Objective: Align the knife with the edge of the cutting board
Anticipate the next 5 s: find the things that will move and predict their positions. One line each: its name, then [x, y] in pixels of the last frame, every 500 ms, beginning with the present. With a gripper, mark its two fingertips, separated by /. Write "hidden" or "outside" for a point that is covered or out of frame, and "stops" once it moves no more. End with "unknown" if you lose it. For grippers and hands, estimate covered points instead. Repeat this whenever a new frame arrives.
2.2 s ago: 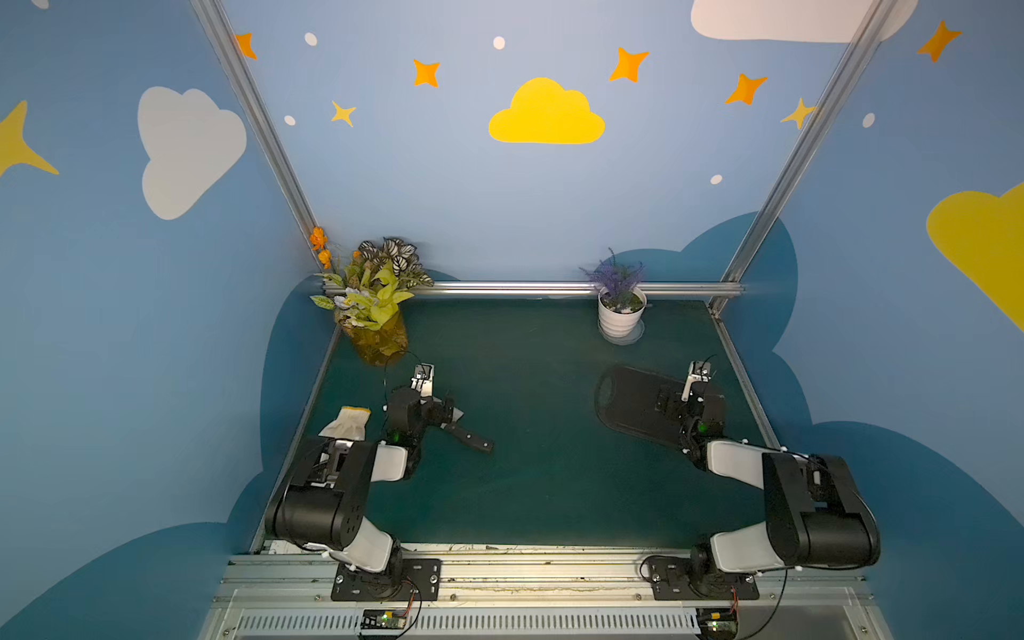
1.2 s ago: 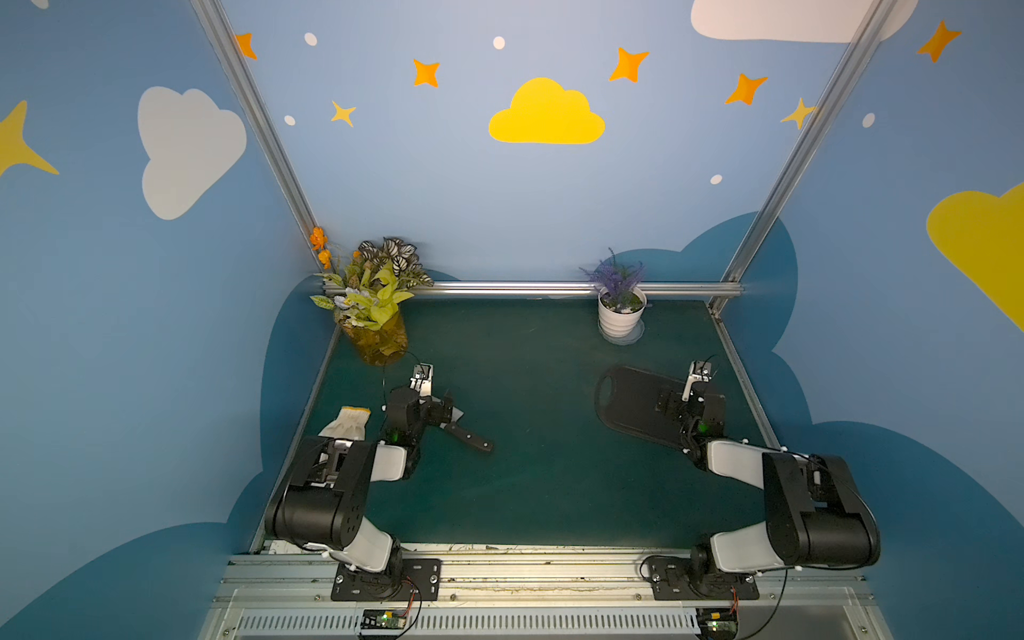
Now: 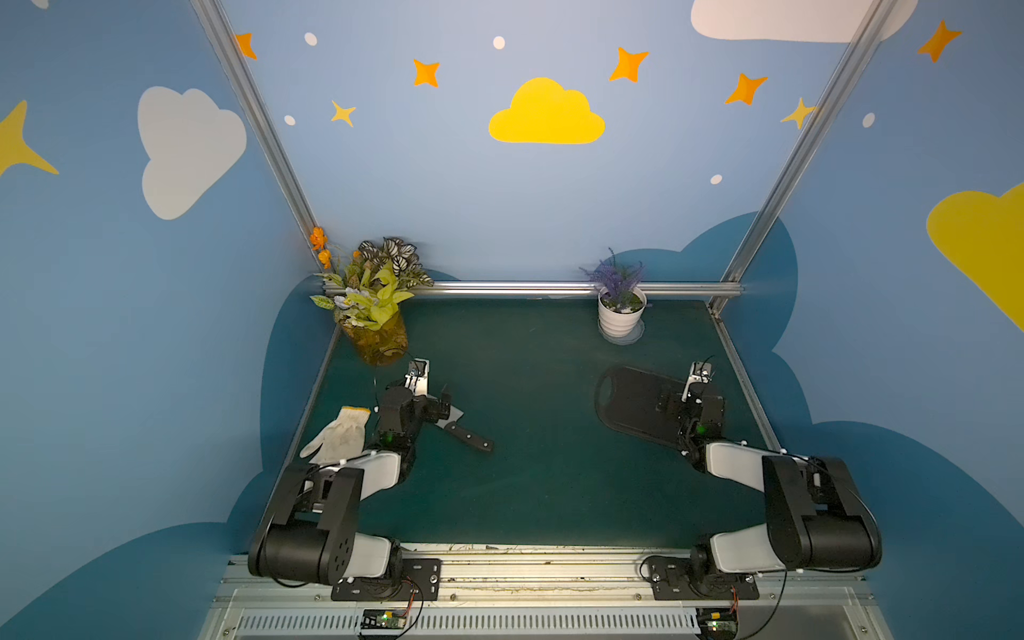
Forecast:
black cutting board: [659, 411] [659, 411] [659, 411] [659, 411] [659, 411] [659, 411] [659, 411] [658, 411] [654, 410] [619, 411] [578, 413]
left gripper: [448, 395]/[446, 419] [439, 369]/[441, 394] [450, 353]/[453, 382] [474, 366]/[474, 395] [466, 373]/[468, 399] [459, 379]/[462, 404] [459, 380]/[463, 404] [462, 377]/[465, 402] [458, 373]/[462, 398] [453, 372]/[459, 396] [448, 371]/[454, 394]
right gripper: [658, 411]/[662, 390] [662, 402]/[670, 378] [652, 389]/[663, 362] [610, 386]/[617, 359] [585, 387]/[590, 360] [560, 389]/[562, 361] [569, 383]/[571, 361] [567, 385]/[569, 365] [562, 389]/[564, 372] [527, 400]/[528, 383] [485, 413]/[485, 395]

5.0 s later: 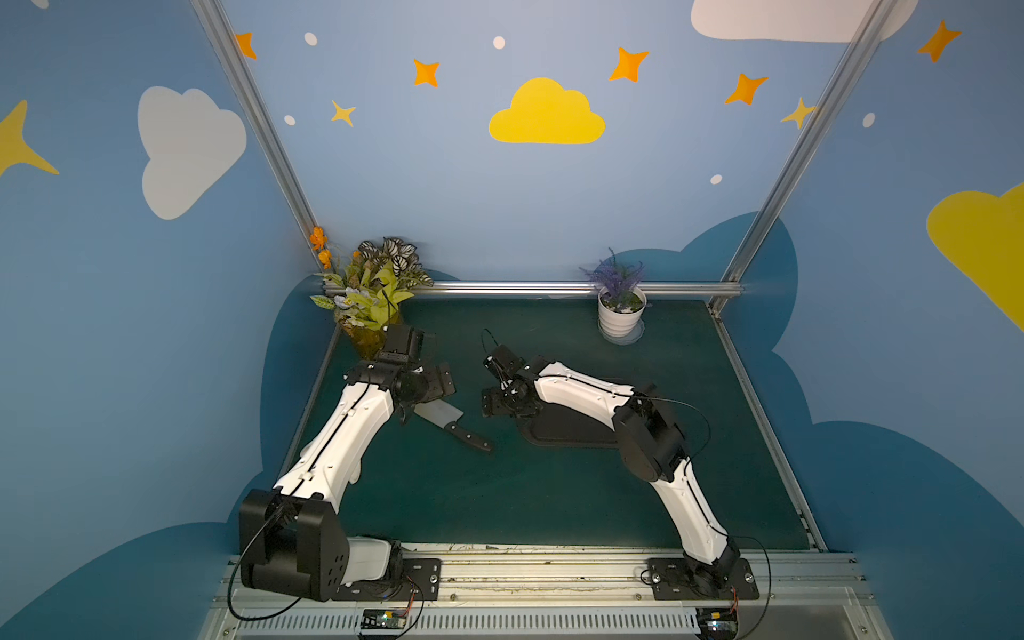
left gripper: [448, 371]/[454, 394] [456, 373]/[461, 394] [468, 375]/[471, 394] [482, 380]/[486, 399] [495, 386]/[498, 403] [505, 384]/[505, 400] [510, 386]/[508, 402] [510, 388]/[506, 404] [512, 390]/[507, 406] stops
right gripper: [485, 413]/[485, 395] [469, 413]/[469, 394] [498, 413]/[497, 388] [545, 422]/[546, 395] [590, 415]/[594, 390] [616, 413]/[619, 393] [616, 416]/[619, 397] [615, 418]/[619, 398] [611, 419]/[614, 400] [605, 420]/[609, 401] [599, 421]/[603, 402]

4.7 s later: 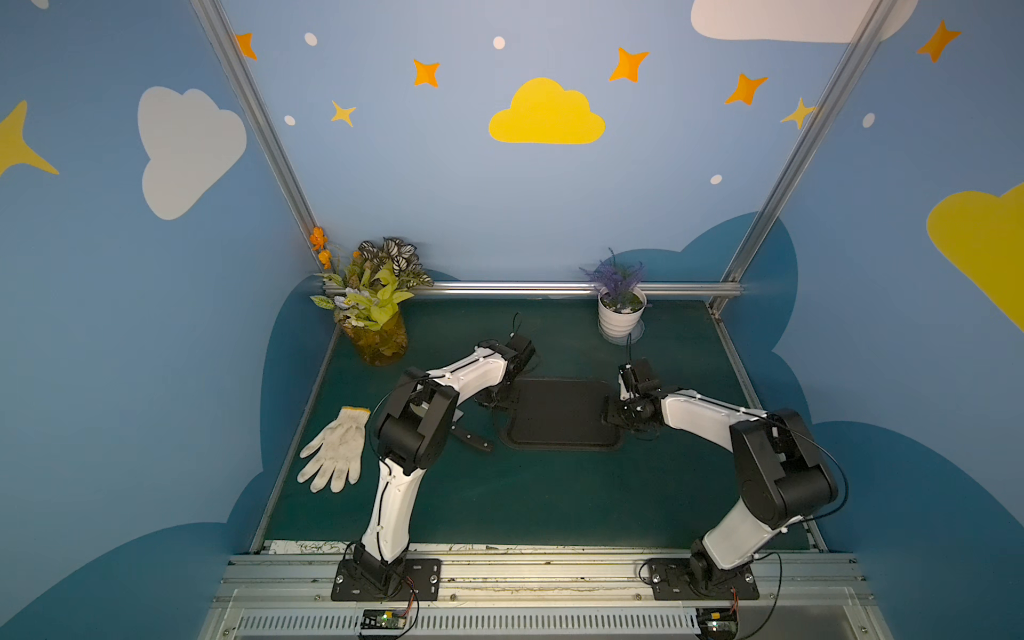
left gripper: [512, 397]/[507, 410] [506, 397]/[501, 410] [498, 397]/[494, 410] [498, 397]/[494, 410] [498, 395]/[494, 410] [498, 391]/[494, 410] [498, 389]/[495, 411] [498, 387]/[495, 411] [494, 368]/[493, 396] [471, 350]/[475, 380] [422, 346]/[432, 370]
right gripper: [603, 421]/[606, 402] [597, 421]/[600, 402] [589, 421]/[592, 402] [589, 421]/[592, 402] [587, 421]/[590, 400] [584, 421]/[587, 398] [582, 420]/[585, 396] [580, 418]/[583, 392] [587, 411]/[588, 383] [564, 411]/[558, 381] [502, 438]/[488, 411]

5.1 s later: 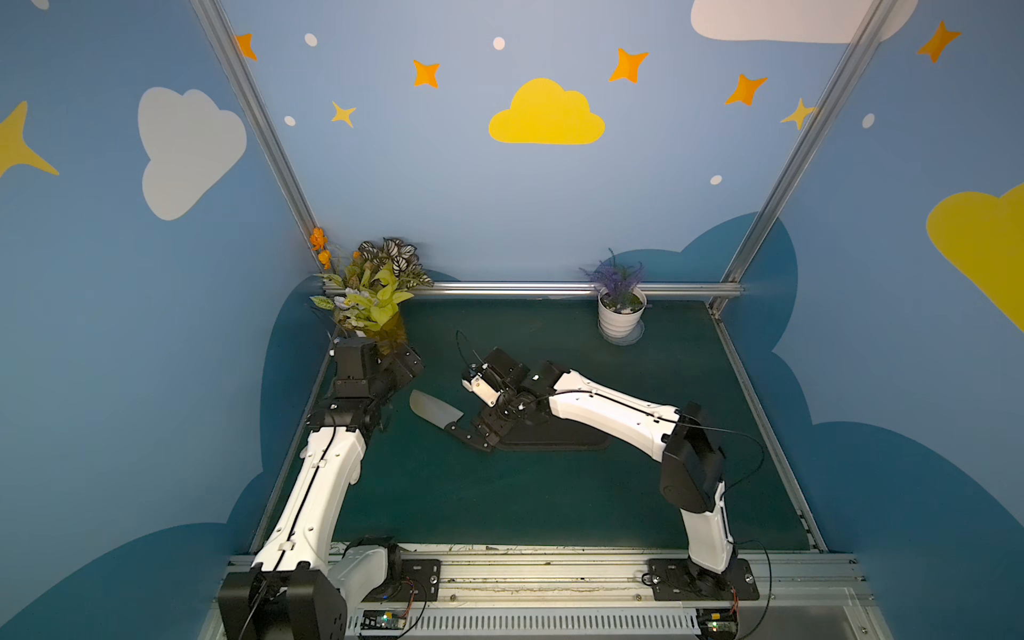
left gripper: [413, 349]/[422, 371] [397, 355]/[408, 376] [394, 357]/[405, 378] [393, 357]/[404, 378] [392, 357]/[403, 378] [392, 357]/[403, 378] [392, 357]/[403, 378] [392, 357]/[403, 378] [393, 357]/[404, 378] stops
right gripper: [491, 448]/[477, 422] [475, 453]/[461, 432] [469, 453]/[456, 432] [470, 457]/[453, 438] [471, 461]/[449, 444] [469, 464]/[447, 448] [471, 464]/[451, 449] [473, 460]/[454, 449] [471, 458]/[454, 450] [471, 456]/[455, 448] [474, 445]/[458, 436]

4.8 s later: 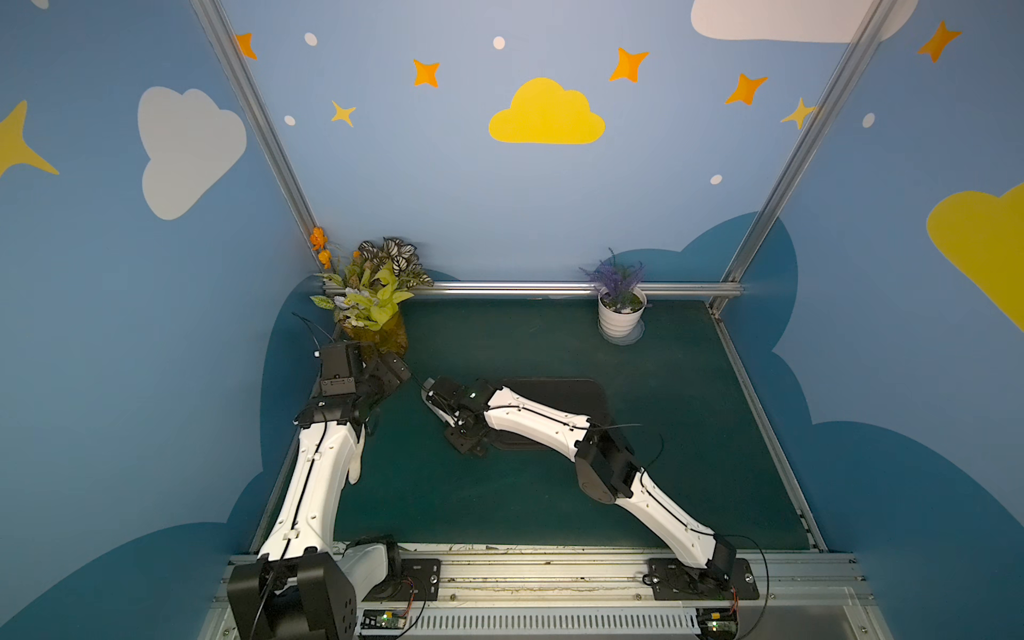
knife with black handle: [451, 414] [453, 390] [472, 387] [504, 382] [540, 380] [566, 387] [584, 398] [592, 405] [595, 409] [596, 413] [597, 421]
left gripper: [398, 355]/[410, 376] [402, 354]/[414, 376] [411, 354]/[421, 376] [428, 354]/[435, 375] [461, 356]/[467, 378] [487, 364]/[489, 391] [495, 366]/[495, 396] [495, 368]/[493, 398] [504, 366]/[501, 396] [509, 370]/[505, 400] [509, 373]/[504, 403]
right gripper: [474, 451]/[458, 443] [475, 435]/[459, 426] [489, 436]/[473, 428] [513, 436]/[497, 431] [540, 438]/[524, 436] [565, 447]/[549, 446] [582, 459]/[566, 457] [591, 466]/[575, 464] [592, 468]/[576, 467] stops

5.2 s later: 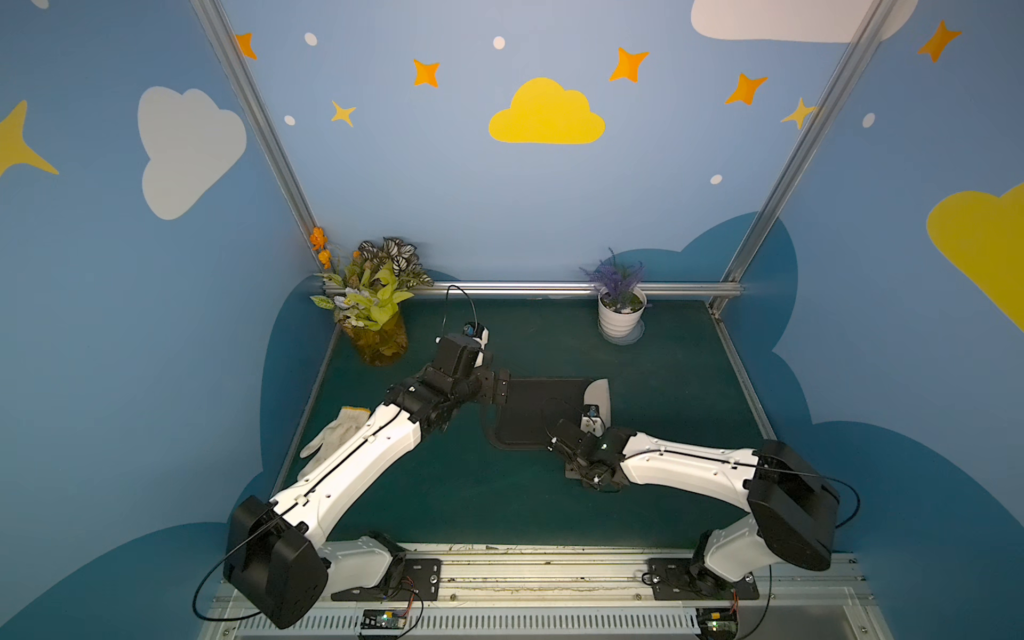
knife with black handle: [597, 424] [592, 432] [586, 437] stops

